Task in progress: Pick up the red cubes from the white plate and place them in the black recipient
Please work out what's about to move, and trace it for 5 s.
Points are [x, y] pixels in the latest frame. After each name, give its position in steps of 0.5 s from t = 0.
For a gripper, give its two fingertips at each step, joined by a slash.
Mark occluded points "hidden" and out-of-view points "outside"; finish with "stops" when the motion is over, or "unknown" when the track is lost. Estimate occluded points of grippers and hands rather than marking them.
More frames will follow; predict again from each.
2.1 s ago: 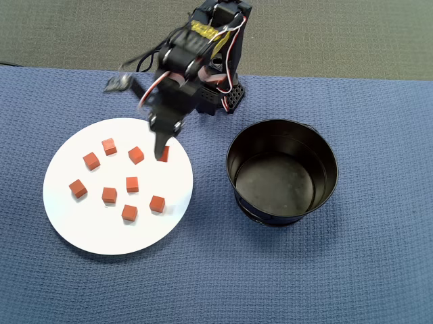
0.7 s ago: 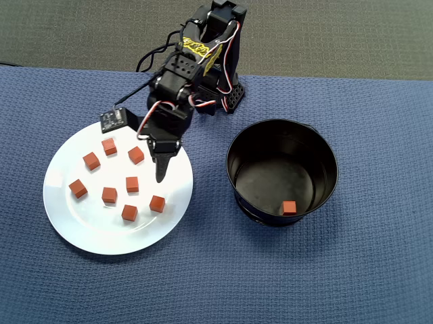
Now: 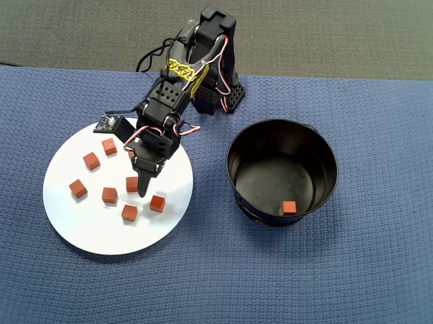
red cube: [157, 204] [157, 204] [157, 204] [158, 204] [167, 187] [220, 158] [283, 157] [291, 167] stops
red cube: [132, 184] [132, 184] [132, 184] [132, 184] [132, 184] [132, 184] [132, 184] [132, 184] [132, 184] [132, 184] [169, 176]
gripper: [152, 179]/[146, 191] [160, 190]/[154, 201] [158, 195]/[154, 205] [158, 197]/[155, 204] [155, 192]/[154, 194] [223, 148]/[223, 150] [266, 152]/[280, 167] [181, 170]/[187, 185] [142, 167]/[142, 182] [134, 177]/[136, 191] [131, 181]/[132, 183]

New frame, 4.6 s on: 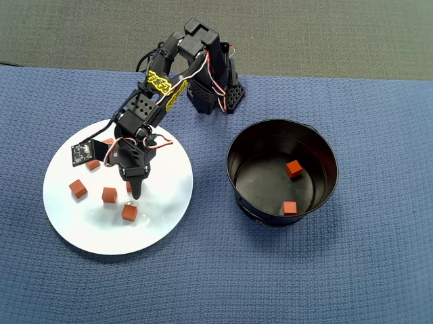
red cube: [132, 184] [178, 174] [224, 163] [256, 166] [279, 179] [288, 184] stops
red cube: hidden hidden [136, 155] [136, 155] [136, 155] [136, 155] [136, 155] [136, 155] [136, 156] [163, 160] [208, 167]
gripper: [133, 179]/[135, 192] [130, 178]/[130, 181] [190, 160]/[190, 162] [261, 155]/[275, 171] [166, 160]/[174, 172] [149, 156]/[157, 167] [139, 151]/[147, 163] [133, 150]/[141, 161] [129, 156]/[131, 159] [152, 149]/[153, 152] [240, 143]/[253, 159]

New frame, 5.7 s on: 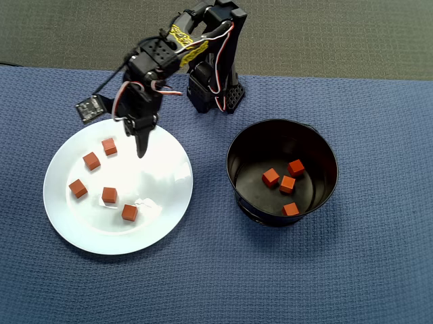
red cube: [109, 146] [109, 146] [109, 146] [107, 145] [138, 142] [179, 148] [222, 156] [265, 163] [274, 165] stops
red cube: [91, 161] [91, 161] [91, 161] [91, 161] [91, 161] [91, 161] [91, 161] [91, 161] [91, 161] [94, 159] [107, 153]
gripper: [128, 139]/[135, 152] [117, 132]/[127, 143] [109, 141]/[118, 153] [102, 144]/[104, 146] [122, 142]/[123, 144] [233, 139]/[235, 141] [187, 148]/[203, 167] [110, 139]/[128, 158] [100, 151]/[111, 165] [90, 159]/[97, 170] [84, 159]/[85, 161]

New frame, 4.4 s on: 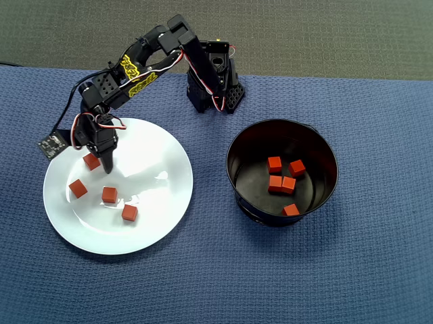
red cube: [91, 161] [104, 154] [136, 145] [229, 158] [261, 176] stops
red cube: [129, 213] [129, 213] [129, 213] [129, 213] [129, 213] [129, 213] [129, 213] [129, 213] [129, 213] hidden [197, 155]
gripper: [93, 158]/[102, 169] [82, 161]/[83, 163] [124, 146]/[124, 148] [237, 146]/[242, 152] [179, 158]/[188, 180] [115, 173]/[107, 190] [128, 190]/[120, 205] [136, 204]/[129, 219] [136, 207]/[132, 220] [134, 208]/[133, 211] [153, 165]/[152, 168]

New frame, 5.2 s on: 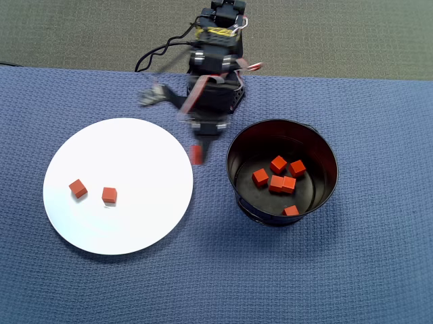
red cube: [197, 155] [269, 194] [269, 194] [269, 194] [269, 194] [269, 194] [269, 194] [265, 194] [254, 196] [250, 195] [250, 194]
red cube: [110, 195] [110, 195] [110, 195] [110, 195] [110, 195] [110, 195] [112, 192] [152, 186] [261, 192] [297, 196] [301, 196]
gripper: [197, 157]/[197, 159] [244, 154]/[259, 173] [128, 166]/[124, 183] [109, 182]/[104, 200] [107, 187]/[104, 199] [108, 189]/[105, 198] [113, 190]/[112, 193] [118, 164]/[117, 166] [248, 154]/[254, 165] [165, 166]/[165, 183] [98, 171]/[94, 185]

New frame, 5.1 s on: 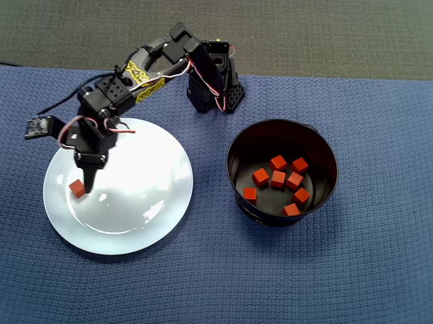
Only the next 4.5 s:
red cube: [78, 188] [78, 188] [78, 188] [78, 188] [75, 188] [120, 179] [196, 163] [271, 146] [272, 182] [272, 196]
gripper: [88, 172]/[86, 186] [64, 180]/[72, 193] [70, 181]/[78, 194] [76, 187]/[82, 198] [75, 189]/[76, 191] [78, 175]/[79, 177] [179, 151]/[178, 152] [272, 140]/[275, 143] [209, 144]/[207, 151] [199, 147]/[196, 153]

